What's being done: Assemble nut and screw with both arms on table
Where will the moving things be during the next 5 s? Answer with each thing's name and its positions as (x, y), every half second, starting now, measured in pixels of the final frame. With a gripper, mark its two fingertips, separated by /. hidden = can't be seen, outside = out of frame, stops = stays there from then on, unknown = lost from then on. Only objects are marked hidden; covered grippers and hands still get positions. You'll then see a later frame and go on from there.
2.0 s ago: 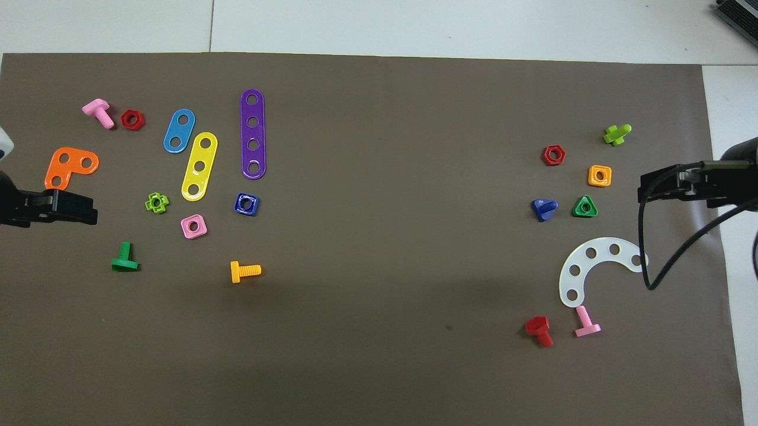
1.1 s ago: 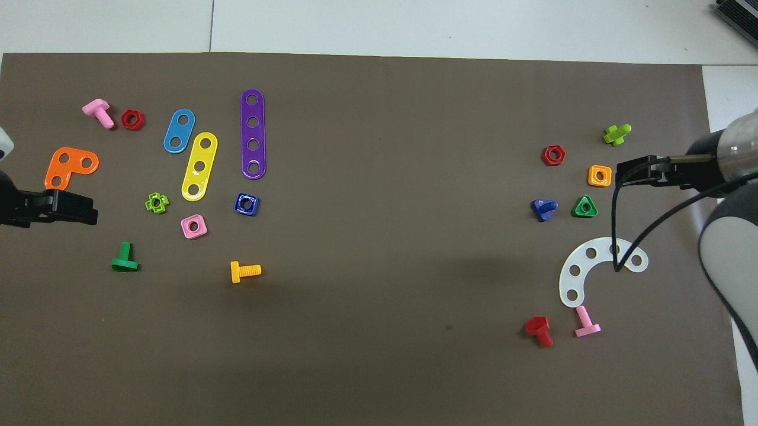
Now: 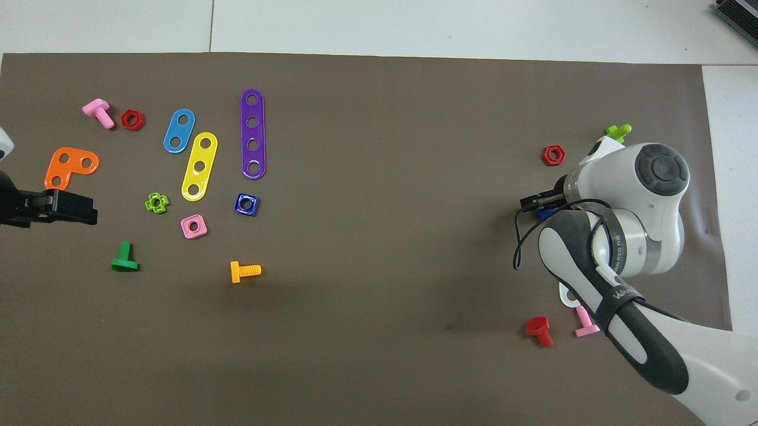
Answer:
blue screw: (544, 209) (544, 209) (544, 209) (544, 209) (544, 209) (524, 173) (393, 181) hidden hidden (367, 202) (367, 202)
robot's right gripper: (564, 196)/(530, 204) (556, 202)/(536, 206) (554, 205)/(538, 209) (556, 203)/(540, 206) (555, 203)/(547, 204) (537, 167)/(527, 168) (404, 171)/(395, 171) (371, 187)/(363, 186) (375, 198)/(366, 198) (399, 180)/(363, 177) (532, 147)/(478, 136)

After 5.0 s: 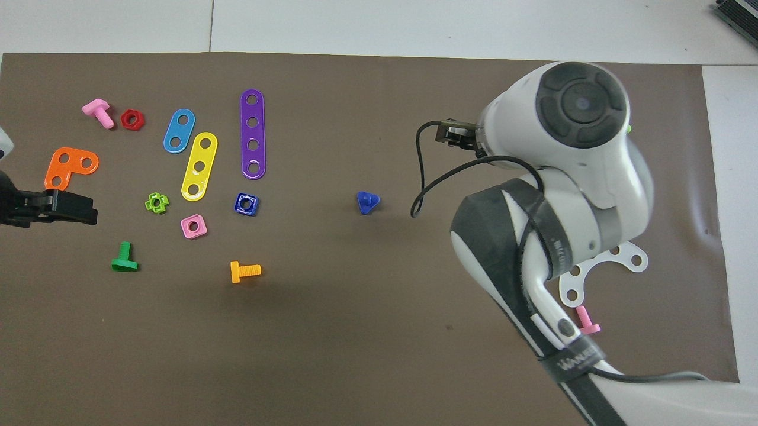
robot's left gripper: (88, 216)/(24, 219) (88, 216)/(24, 219) (90, 216)/(26, 219) (110, 210)/(46, 210) (153, 197)/(94, 193) (222, 182)/(174, 174) (251, 193)/(209, 185) (261, 202)/(225, 193) (260, 210)/(228, 202) (260, 211)/(231, 204) (260, 211)/(235, 204)
robot's right gripper: (536, 146)/(482, 135) (659, 164)/(595, 153) (747, 193)/(674, 184) (740, 197)/(670, 189) (750, 198)/(680, 189) (751, 200)/(681, 191) (746, 200)/(676, 191) (739, 208)/(669, 200) stops

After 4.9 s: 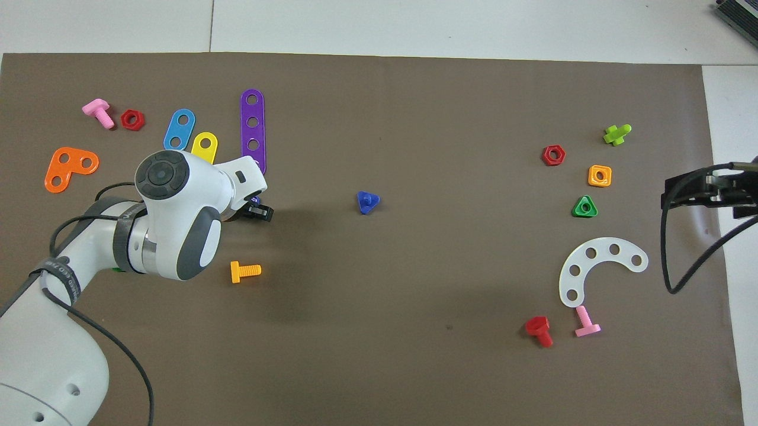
blue square nut: (250, 205) (253, 204) (262, 189) (325, 191) (366, 195) (379, 192) stops
robot's left gripper: (261, 211)/(235, 204) (256, 208)/(237, 203) (262, 195)/(242, 190) (320, 195)/(299, 193) (365, 200)/(343, 199) (377, 197)/(356, 195) stops

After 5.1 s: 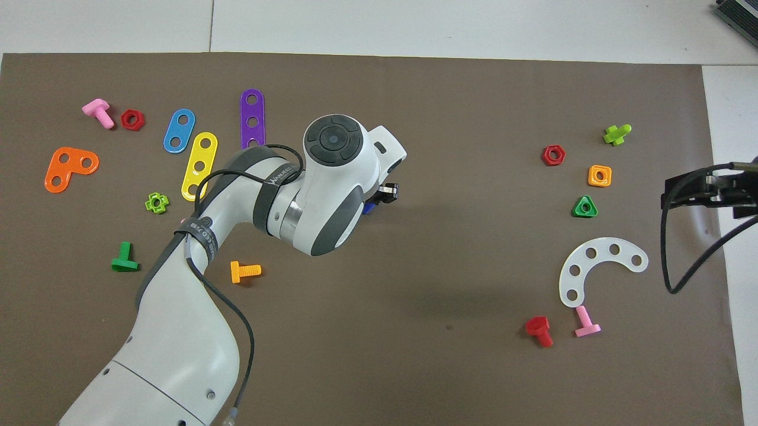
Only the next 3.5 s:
robot's left gripper: (374, 198)/(353, 196) (373, 202)/(352, 201) (378, 200)/(348, 198) (366, 189)/(332, 188) (223, 132)/(183, 134) (121, 150)/(75, 150) (88, 160)/(20, 160) (81, 161)/(12, 161)

